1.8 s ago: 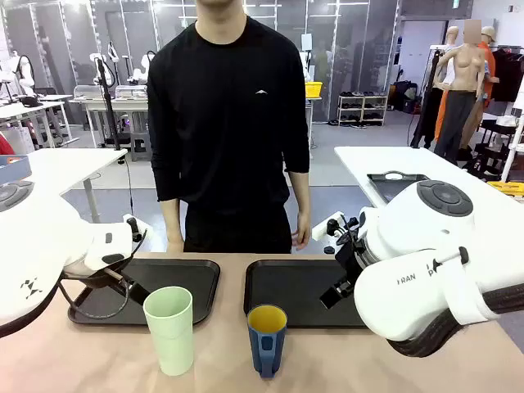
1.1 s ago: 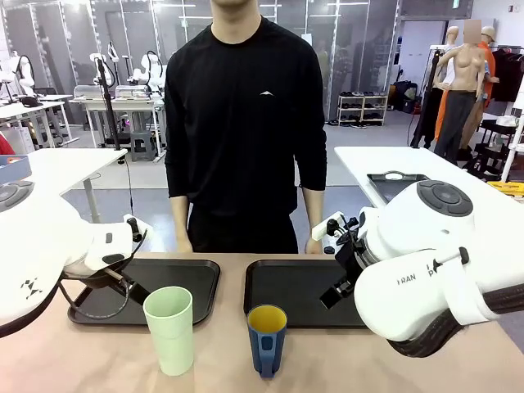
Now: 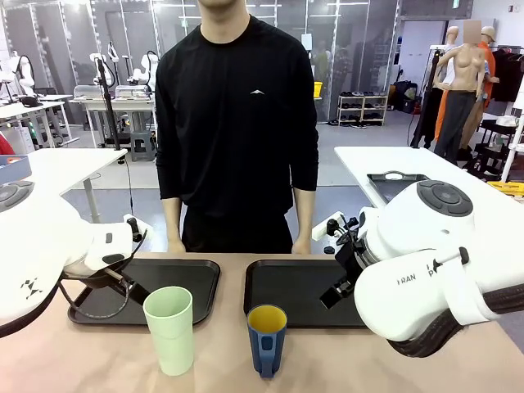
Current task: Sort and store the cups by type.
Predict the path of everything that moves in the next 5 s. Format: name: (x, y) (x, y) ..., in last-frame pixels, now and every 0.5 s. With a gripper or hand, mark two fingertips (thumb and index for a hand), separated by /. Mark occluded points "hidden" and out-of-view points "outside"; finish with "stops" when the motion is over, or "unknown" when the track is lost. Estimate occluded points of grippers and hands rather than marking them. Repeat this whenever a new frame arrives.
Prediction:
hand on the left: (183, 262)/(178, 272) (182, 262)/(178, 272) (182, 262)/(177, 272) (182, 262)/(177, 272) (182, 262)/(177, 272) (181, 260)/(177, 270) (177, 237)/(170, 246) (172, 213)/(163, 222) (173, 201)/(160, 213) (194, 233)/(173, 264) (197, 239)/(176, 273)
hand on the right: (293, 260)/(297, 270) (292, 260)/(296, 270) (291, 260)/(295, 269) (291, 259)/(294, 269) (290, 259)/(293, 269) (287, 257)/(292, 267) (287, 257)/(291, 266) (286, 256)/(290, 266) (285, 254)/(289, 263) (282, 248)/(288, 254) (274, 237)/(276, 243)
robot's left gripper: (148, 303)/(122, 285) (148, 301)/(122, 284) (140, 246)/(110, 228) (144, 210)/(112, 187) (144, 219)/(113, 195) (115, 237)/(84, 218) (94, 274)/(66, 259) stops
robot's right gripper: (354, 282)/(326, 302) (355, 279)/(327, 300) (354, 225)/(323, 250) (355, 188)/(318, 218) (360, 189)/(322, 220) (391, 207)/(354, 230) (424, 244)/(387, 257) stops

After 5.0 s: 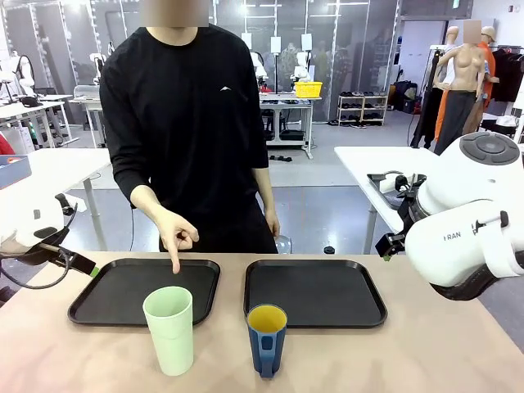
hand on the right: (274, 237)/(276, 243) (277, 244)/(281, 250) (291, 253)/(295, 261) (297, 257)/(301, 265) stops
robot's left gripper: (94, 273)/(65, 262) (94, 273)/(65, 262) (85, 282)/(59, 266) (71, 302)/(64, 275) (62, 317)/(64, 288) (59, 318)/(59, 289) (41, 343)/(52, 311) (49, 348)/(65, 316) (73, 334)/(84, 302) (77, 330)/(95, 301) (76, 329)/(95, 301)

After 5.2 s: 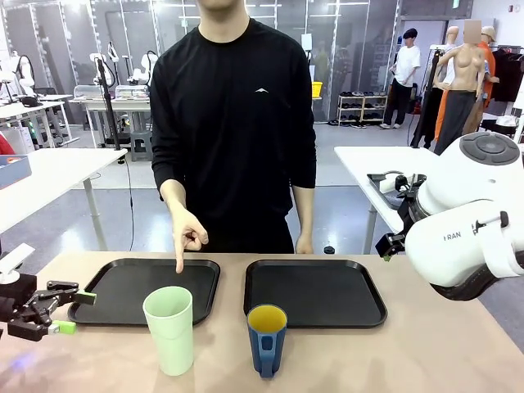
light green cup: (170, 329) (170, 329) (170, 329) (170, 329) (173, 328) (175, 331) (174, 332) stops
robot's left gripper: (76, 329)/(95, 301) (94, 329)/(110, 302) (115, 340)/(134, 312) (143, 336)/(161, 309) (155, 341)/(173, 314) (162, 348)/(183, 320) (162, 353)/(184, 325) (169, 358)/(193, 330) (167, 363)/(194, 333) (171, 361)/(197, 332) (173, 366)/(200, 337)

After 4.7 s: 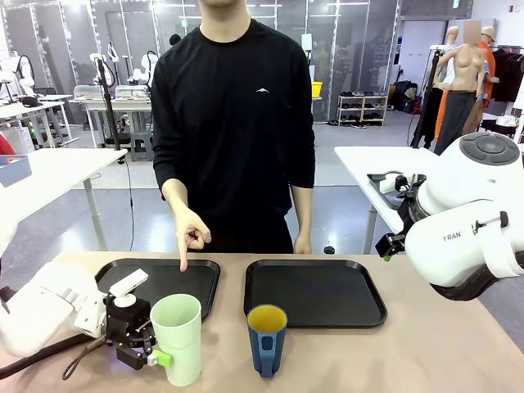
light green cup: (178, 338) (176, 334) (173, 330) (163, 321) (118, 301) (107, 300) (107, 300) (107, 300) (107, 300) (107, 300) (113, 285)
hand on the left: (210, 241)/(183, 271) (199, 243)/(181, 264) (188, 245)/(178, 258) (183, 240)/(181, 248) (181, 251)/(178, 260) (179, 257)/(175, 266) (162, 221)/(154, 229) (142, 174)/(129, 181) (153, 197)/(137, 216) (165, 221)/(145, 251) (173, 224)/(152, 255)
hand on the right: (296, 258)/(300, 268) (295, 258)/(299, 268) (294, 258)/(298, 268) (293, 259)/(298, 269) (292, 259)/(297, 269) (292, 259)/(296, 269) (291, 259)/(296, 269) (290, 259)/(295, 269) (283, 253)/(286, 261) (276, 247)/(278, 253) (278, 248)/(281, 254)
robot's left gripper: (173, 362)/(199, 333) (176, 365)/(201, 338) (183, 360)/(200, 342) (163, 345)/(186, 319) (115, 321)/(138, 294) (110, 323)/(132, 296) stops

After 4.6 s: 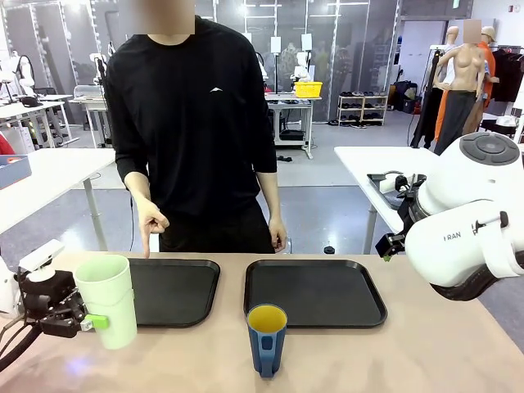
light green cup: (107, 300) (114, 281) (120, 262) (127, 243) (127, 244) (129, 249) (133, 257) (136, 261) stops
hand on the left: (167, 225)/(147, 258) (174, 223)/(154, 255) (182, 221)/(161, 251) (189, 219)/(169, 248) (189, 219)/(169, 248) (190, 220)/(169, 249) (191, 222)/(170, 251) (192, 223)/(170, 252) (192, 223)/(170, 252) (193, 223)/(171, 252) (186, 228)/(171, 242)
hand on the right: (274, 246)/(276, 251) (279, 248)/(282, 255) (285, 251)/(288, 258) (290, 253)/(295, 261) stops
robot's left gripper: (110, 323)/(133, 296) (110, 323)/(133, 296) (121, 288)/(137, 266) (133, 258)/(145, 240) (133, 259)/(145, 241) (134, 263)/(146, 245) (137, 272)/(150, 254) (140, 276)/(152, 258) (140, 276)/(152, 259) (137, 278)/(152, 260) (135, 278)/(149, 260)

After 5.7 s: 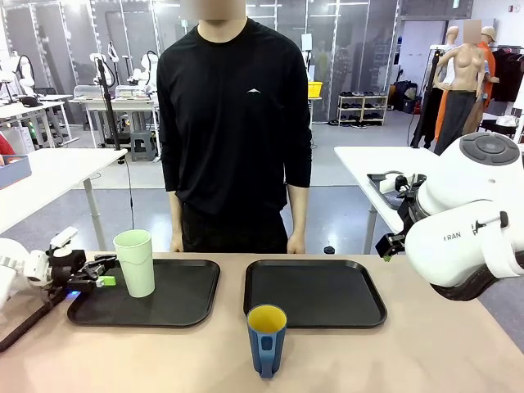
hand on the left: (182, 255)/(178, 264) (181, 256)/(177, 266) (182, 256)/(177, 266) (182, 256)/(177, 266) (181, 257)/(176, 267) (181, 257)/(176, 267) (174, 256)/(169, 266) (168, 255)/(163, 264) (167, 255)/(162, 264) (175, 255)/(171, 265) (180, 256)/(176, 266)
hand on the right: (289, 255)/(294, 263) (290, 253)/(295, 262) (291, 253)/(296, 262) (287, 228)/(293, 235) (279, 165)/(287, 167) (271, 101)/(280, 100) (260, 159)/(276, 175) (250, 229)/(273, 264) (246, 229)/(268, 264) (249, 231)/(269, 268) (251, 233)/(269, 269)
robot's left gripper: (116, 282)/(129, 264) (94, 286)/(109, 266) (72, 279)/(88, 256) (69, 280)/(85, 257) (69, 280)/(85, 257) (69, 280)/(85, 257) (69, 280)/(85, 257) (69, 280)/(85, 257) (69, 280)/(85, 257) (65, 283)/(81, 259) (42, 299)/(53, 272)

